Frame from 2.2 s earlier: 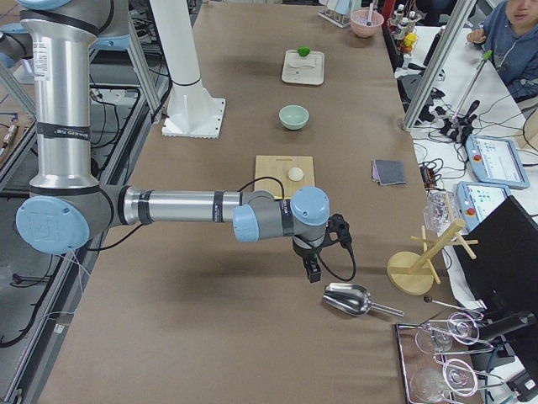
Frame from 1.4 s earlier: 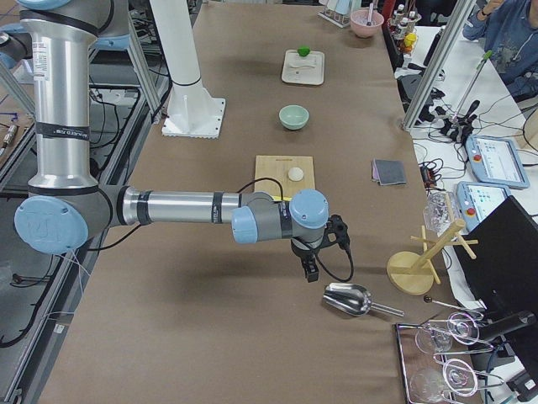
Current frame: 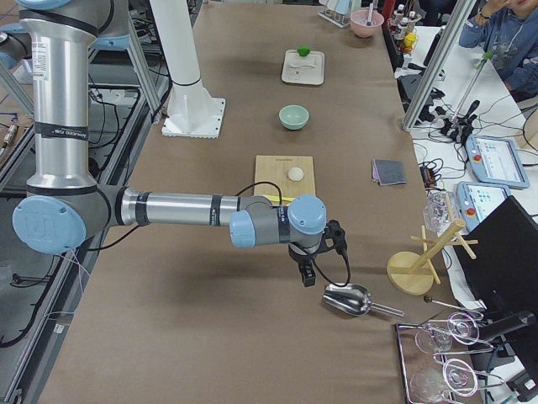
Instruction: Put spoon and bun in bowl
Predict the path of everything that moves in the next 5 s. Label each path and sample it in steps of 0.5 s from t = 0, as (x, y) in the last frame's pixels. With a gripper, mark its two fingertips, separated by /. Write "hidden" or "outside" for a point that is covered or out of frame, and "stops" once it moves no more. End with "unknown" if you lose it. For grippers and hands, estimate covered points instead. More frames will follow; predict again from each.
white spoon: (302, 66) (302, 66) (302, 66) (302, 66) (302, 66) (302, 66) (302, 66) (302, 66) (302, 69) (304, 76) (305, 82)
left gripper: (309, 286)/(308, 281) (308, 286)/(308, 281) (308, 285)/(307, 279) (308, 269)/(307, 264) (308, 254)/(308, 249) (304, 230)/(303, 225) (295, 201)/(295, 196) (293, 189)/(293, 184) (293, 184)/(293, 178) stops
right gripper: outside outside outside outside (307, 35)/(307, 31) (308, 43)/(308, 40) (310, 59)/(310, 56) (308, 66)/(308, 62) (307, 71)/(307, 68) (308, 78)/(308, 75) (310, 84)/(310, 82)

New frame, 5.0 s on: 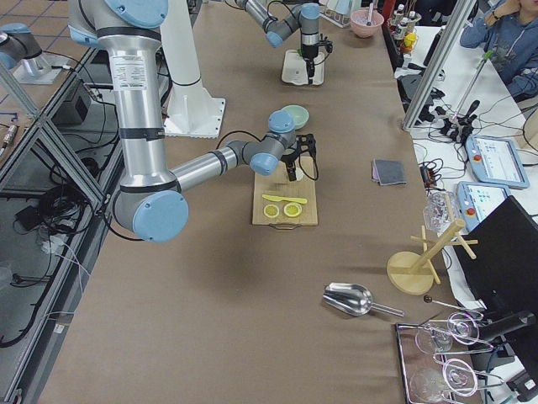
white spoon: (305, 82) (304, 93) (302, 103) (301, 113) stops
round white bun: (295, 173) (295, 173) (295, 173) (295, 173) (293, 147) (291, 119) (291, 119) (292, 120) (292, 120) (292, 120) hidden
left gripper: (293, 181)/(293, 175) (294, 179)/(294, 173) (295, 177)/(295, 171) (296, 174)/(296, 168) (293, 147)/(293, 142) (291, 119)/(291, 114) (291, 117)/(291, 112) (290, 115)/(290, 110) (289, 116)/(289, 111) (286, 118)/(286, 113) (291, 145)/(291, 140)
right gripper: (310, 84)/(310, 82) (309, 92)/(309, 89) (308, 100)/(308, 97) (307, 108)/(307, 105) (308, 81)/(308, 78) (308, 52)/(308, 49) (308, 49)/(308, 45) (308, 45)/(308, 42) (308, 43)/(308, 40) (308, 42)/(308, 38) (305, 27)/(305, 24)

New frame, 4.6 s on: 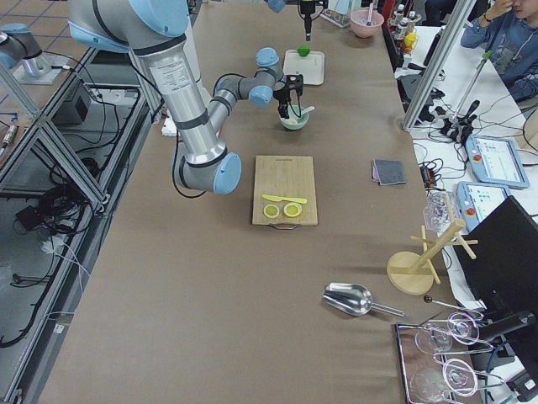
left gripper: (285, 119)/(285, 114) (292, 151)/(292, 146) (294, 190)/(293, 185) (286, 233)/(285, 228) (287, 249)/(286, 244) (288, 265)/(287, 260) (289, 273)/(288, 268) stops
right gripper: (308, 41)/(308, 38) (305, 24)/(305, 21) (303, 13)/(303, 9) outside outside outside outside outside outside outside outside

